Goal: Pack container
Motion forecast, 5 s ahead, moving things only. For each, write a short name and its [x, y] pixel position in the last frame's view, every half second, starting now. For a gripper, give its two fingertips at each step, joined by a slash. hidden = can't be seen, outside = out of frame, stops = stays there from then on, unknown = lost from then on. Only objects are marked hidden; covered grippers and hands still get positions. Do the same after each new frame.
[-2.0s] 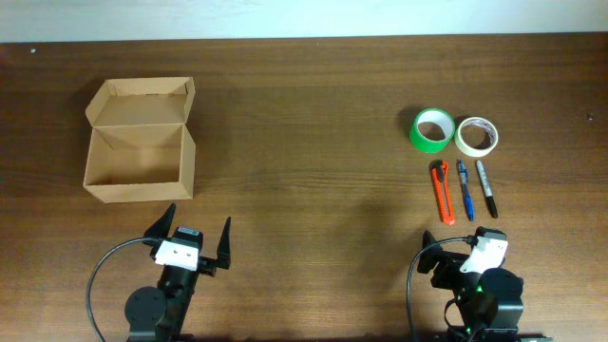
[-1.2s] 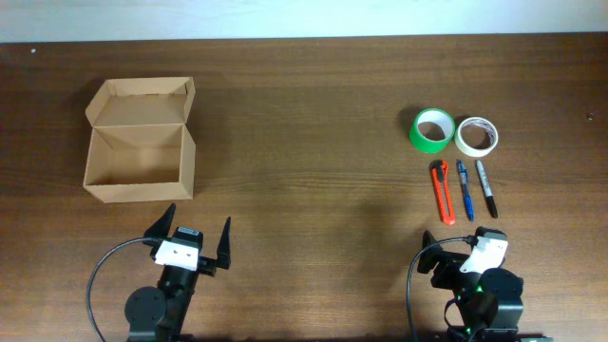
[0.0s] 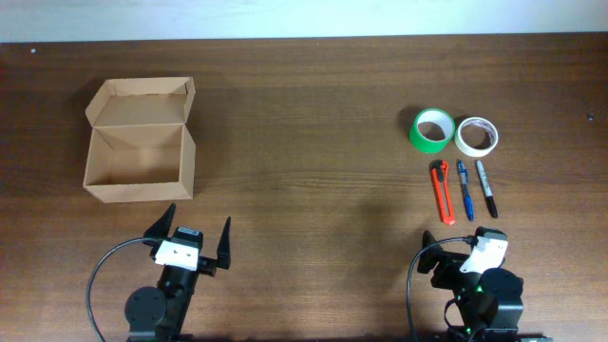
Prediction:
open cardboard box: [141, 140] [141, 140] [141, 140] [141, 140] [141, 140] [141, 140] [141, 140] [141, 140] [141, 140] [143, 142] [182, 117]
robot's left gripper: [176, 206]/[227, 218] [181, 206]/[230, 219] [167, 192]/[220, 202] [125, 116]/[182, 120] [139, 138]/[192, 143] [155, 161]/[195, 158] [151, 124]/[181, 121] [176, 138]/[204, 138] [179, 144]/[202, 144] [192, 152]/[195, 152] [193, 125]/[193, 125]
robot's right gripper: [427, 233]/[471, 240] [429, 232]/[473, 240] [434, 224]/[479, 233] [453, 180]/[506, 187] [513, 148]/[566, 167] [540, 158]/[585, 189] stops

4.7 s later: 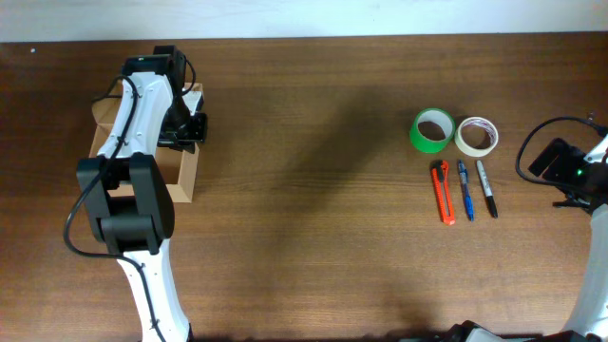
open cardboard box: [145, 143] [207, 99] [282, 88] [307, 101] [332, 113] [340, 113] [340, 120] [340, 127] stops
robot's left gripper: [193, 152]/[193, 152] [225, 99]/[225, 99] [330, 120]/[330, 120] [370, 147]/[370, 147] [376, 148]/[376, 148] [379, 145]/[379, 145] [367, 148]/[384, 158] [366, 122]/[389, 137] [265, 44]/[296, 53] [74, 83]/[127, 74] [94, 124]/[146, 115]
robot's right gripper: [541, 161]/[586, 193] [540, 162]/[585, 194] [539, 164]/[584, 196] [537, 167]/[582, 198] [536, 168]/[581, 199] [536, 168]/[581, 199] [536, 168]/[581, 199] [536, 168]/[581, 199] [531, 166]/[574, 196] [472, 147]/[509, 158] [460, 118]/[488, 128]

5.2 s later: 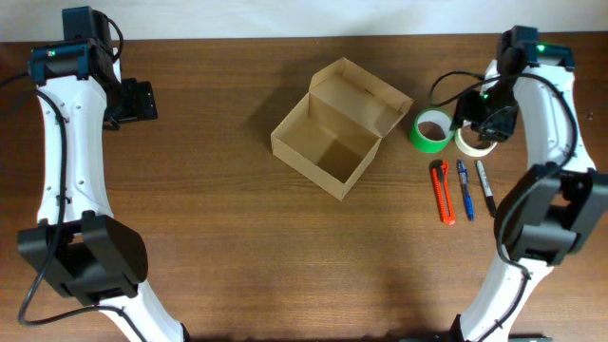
green tape roll: [432, 130] [432, 130] [432, 130] [428, 140] [443, 67] [383, 92] [323, 117] [319, 128] [313, 127] [314, 130] [314, 133]
robot's right gripper: [450, 129]/[476, 138] [434, 131]/[456, 138] [436, 133]/[454, 139] [447, 144]/[447, 144] [462, 71]/[463, 71] [346, 76]/[346, 76] [339, 107]/[339, 107] [336, 122]/[336, 122] [328, 116]/[328, 116] [328, 124]/[328, 124] [328, 133]/[339, 127]

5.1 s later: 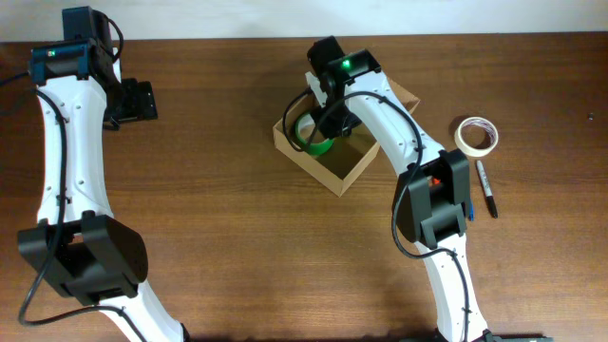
white masking tape roll: [476, 137] [476, 137] [476, 137] [476, 137] [476, 137] [476, 138] [478, 140] [477, 147] [465, 124] [435, 84] [387, 97]
robot's right gripper: [329, 132]/[340, 126] [366, 78]/[385, 67] [514, 125]/[537, 132] [489, 148]/[504, 157] [490, 138]/[505, 147] [489, 145]/[503, 154] [493, 147]/[505, 155] [496, 160]/[496, 160] [486, 145]/[487, 145] [414, 68]/[415, 67] [333, 89]/[333, 88]

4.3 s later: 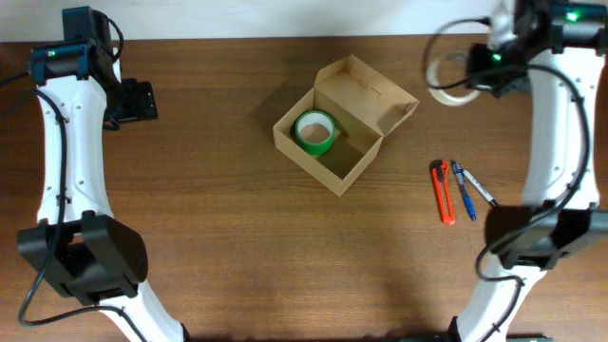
white masking tape roll: [454, 79] [406, 92] [358, 105] [319, 117] [318, 121] stops
robot's right gripper: [470, 82]/[470, 82] [342, 81]/[343, 80] [330, 103]/[330, 102] [338, 110]/[338, 110] [333, 115]/[334, 115] [332, 126]/[342, 121] [399, 62]/[416, 57] [499, 142]/[521, 144] [441, 190]/[461, 190] [435, 193]/[453, 193] [435, 194]/[445, 194]

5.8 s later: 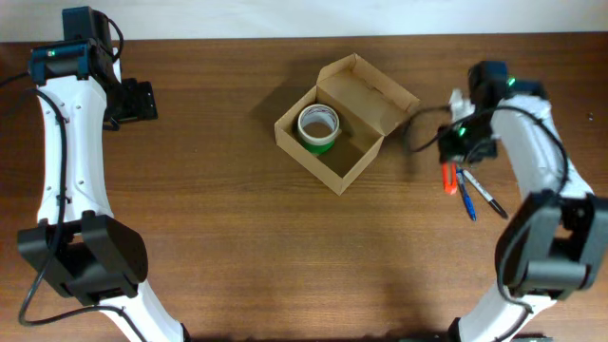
orange utility knife: [447, 161] [384, 95] [327, 117] [325, 141] [315, 146] [314, 149] [313, 152] hidden [308, 156] stops
robot's right gripper: [444, 161]/[449, 161] [379, 101]/[383, 99] [325, 116]/[328, 114] [325, 139]/[328, 137] [317, 144]/[319, 142] [313, 146]/[315, 144] [312, 154]/[316, 151] [310, 159]/[322, 150] [358, 113]/[374, 104] [485, 146]/[509, 146] [458, 174]/[478, 175]

